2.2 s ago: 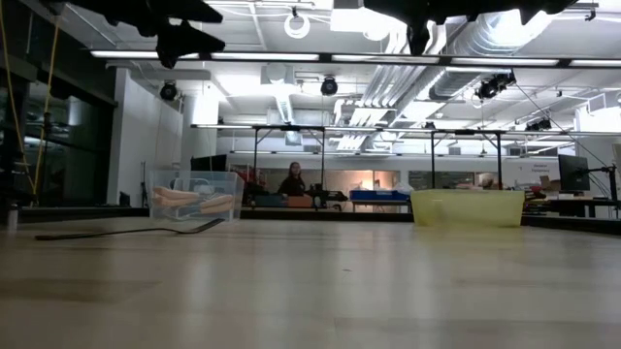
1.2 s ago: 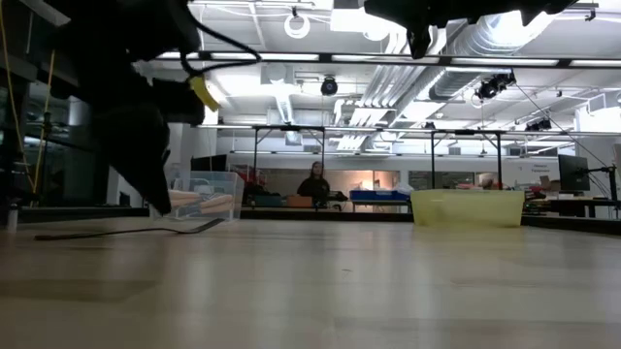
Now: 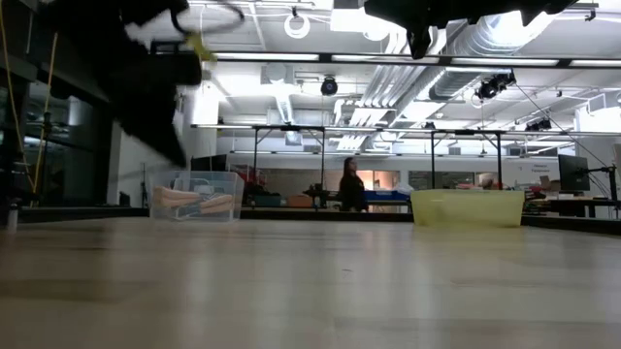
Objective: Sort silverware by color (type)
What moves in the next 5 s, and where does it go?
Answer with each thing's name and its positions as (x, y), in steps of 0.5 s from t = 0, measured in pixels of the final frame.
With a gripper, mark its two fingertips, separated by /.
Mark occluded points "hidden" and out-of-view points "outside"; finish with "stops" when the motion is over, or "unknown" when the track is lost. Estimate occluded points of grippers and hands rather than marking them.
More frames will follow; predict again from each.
dark metal fork: (169, 168) (219, 15) (230, 7) (244, 13) (265, 18) (286, 23) (285, 39) (284, 55) (319, 61) (353, 67) (374, 62)
robot's left gripper: (186, 173)/(186, 173) (228, 10)/(228, 10) outside (260, 5)/(260, 5) (294, 4)/(294, 4) (295, 5)/(295, 5) (293, 19)/(293, 19) (295, 35)/(295, 35) (293, 37)/(294, 36) (263, 29)/(268, 15) outside
robot's right gripper: (365, 11)/(365, 11) outside (364, 1)/(364, 1) (349, 1)/(349, 1) outside outside/(305, 9) outside/(303, 28) (286, 20)/(297, 39) (295, 27)/(296, 28) (330, 33)/(331, 33) (376, 32)/(376, 32)

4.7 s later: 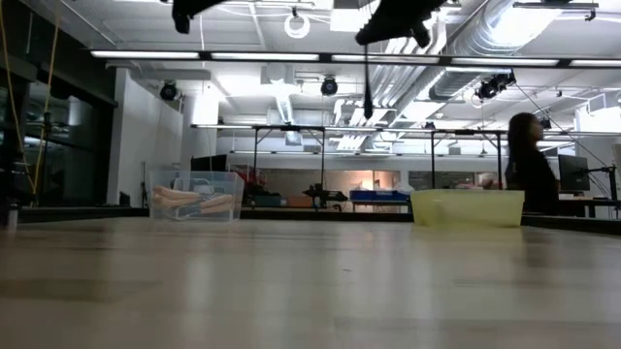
dark metal fork: (367, 70) (379, 57) (394, 65) (417, 102) (436, 121) hidden hidden hidden hidden hidden hidden
robot's right gripper: (358, 42)/(358, 42) (376, 27)/(376, 27) (378, 29)/(378, 29) (412, 105)/(412, 105) (413, 73)/(413, 73) outside outside outside outside outside (361, 33)/(372, 71)

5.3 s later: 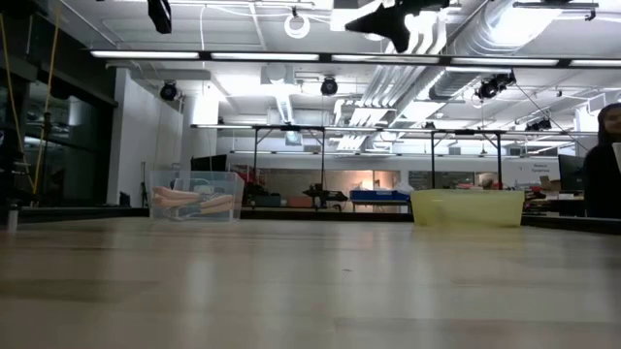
robot's left gripper: outside outside outside outside outside (154, 26)/(154, 26) (159, 48)/(159, 48) stops
robot's right gripper: (340, 0)/(344, 29) outside outside outside outside outside outside outside (496, 18)/(496, 18) (487, 88)/(487, 88) (487, 88)/(487, 88)

